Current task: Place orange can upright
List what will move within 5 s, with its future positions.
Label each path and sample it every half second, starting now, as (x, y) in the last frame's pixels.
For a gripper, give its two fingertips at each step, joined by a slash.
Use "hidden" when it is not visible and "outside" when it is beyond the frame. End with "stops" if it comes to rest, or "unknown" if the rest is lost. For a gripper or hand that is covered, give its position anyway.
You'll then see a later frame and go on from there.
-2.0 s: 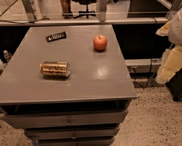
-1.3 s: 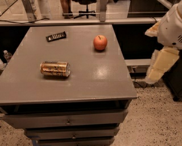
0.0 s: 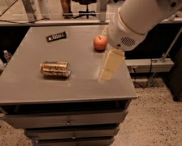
orange can: (55, 69) (55, 69) (55, 69) (55, 69) (55, 69) (55, 69) (55, 69) (55, 69) (56, 68) (56, 65) (56, 58)
robot gripper: (102, 81)/(102, 33) (75, 85)/(78, 38) (56, 86)/(61, 41) (45, 85)/(49, 43) (41, 84)/(45, 45) (39, 84)/(44, 47) (43, 84)/(47, 49) (45, 80)/(48, 54) (47, 75)/(49, 59) (46, 72)/(49, 56) (45, 63)/(50, 49)

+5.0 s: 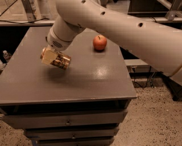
orange can: (56, 58) (56, 54) (57, 49) (59, 51) (61, 54) (62, 58) (63, 60) (64, 60) (65, 60) (66, 60) (67, 60)
robot gripper: (45, 63)/(50, 49) (45, 56)/(50, 42) (46, 49)/(53, 36) (49, 49)/(56, 37) (51, 53)/(57, 40) (53, 58)/(59, 44) (53, 60)/(60, 47) (55, 61)/(63, 46) (59, 66)/(69, 44) (62, 70)/(76, 43) (79, 67)/(92, 39)

